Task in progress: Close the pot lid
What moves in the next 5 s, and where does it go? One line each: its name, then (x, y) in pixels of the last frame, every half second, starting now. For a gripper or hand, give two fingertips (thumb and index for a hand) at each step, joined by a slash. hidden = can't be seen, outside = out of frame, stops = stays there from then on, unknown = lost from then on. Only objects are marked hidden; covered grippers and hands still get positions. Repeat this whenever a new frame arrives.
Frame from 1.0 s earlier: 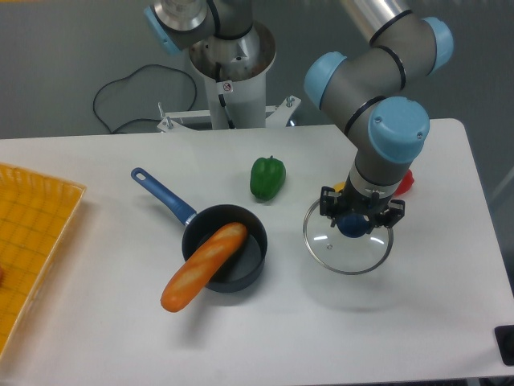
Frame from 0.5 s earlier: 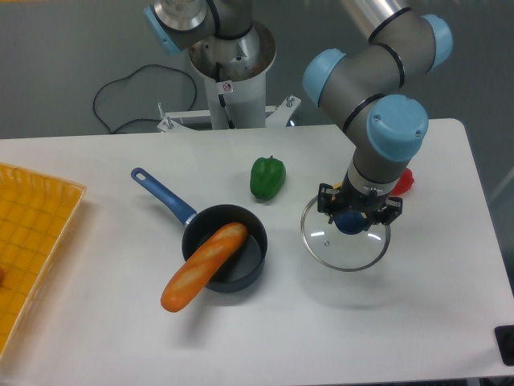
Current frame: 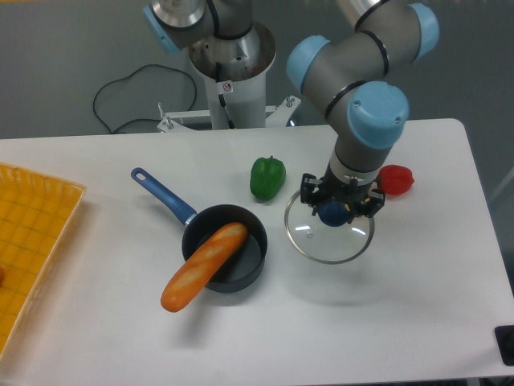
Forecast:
glass lid with blue knob: (329, 226) (302, 220) (276, 220) (252, 221) (237, 229) (231, 234) (227, 238) (218, 238) (215, 240) (214, 242) (213, 244)
gripper: (342, 218)/(323, 214) (316, 212)/(296, 207) (286, 206)/(266, 200) (262, 211)/(242, 207) (249, 219)/(229, 215) (242, 224)/(223, 221) (241, 230)/(222, 226) (226, 228)/(207, 224) (226, 230)/(207, 226) (225, 233)/(206, 229) (223, 235)/(204, 231)

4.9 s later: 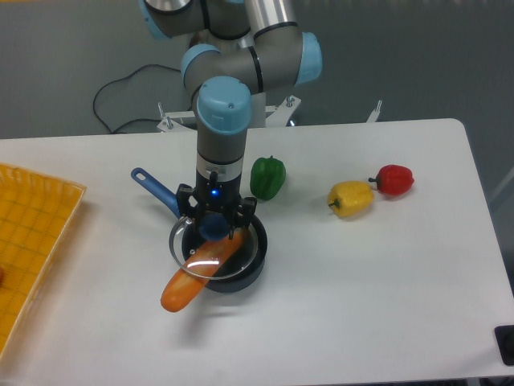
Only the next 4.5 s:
orange baguette: (204, 267) (204, 267) (204, 268) (206, 268) (208, 268) (208, 267) (208, 265) (208, 265) (208, 268) (212, 289)
hand on the right: outside outside outside outside outside outside outside (203, 315)/(190, 318) (196, 298)/(178, 301) (207, 313)/(188, 322)
gripper: (225, 235)/(206, 231) (223, 235)/(204, 231) (224, 235)/(205, 231) (228, 234)/(210, 231) (229, 232)/(210, 228) (236, 233)/(204, 226) (240, 232)/(201, 224) (255, 234)/(209, 227) (324, 223)/(276, 219) (407, 187)/(362, 173)

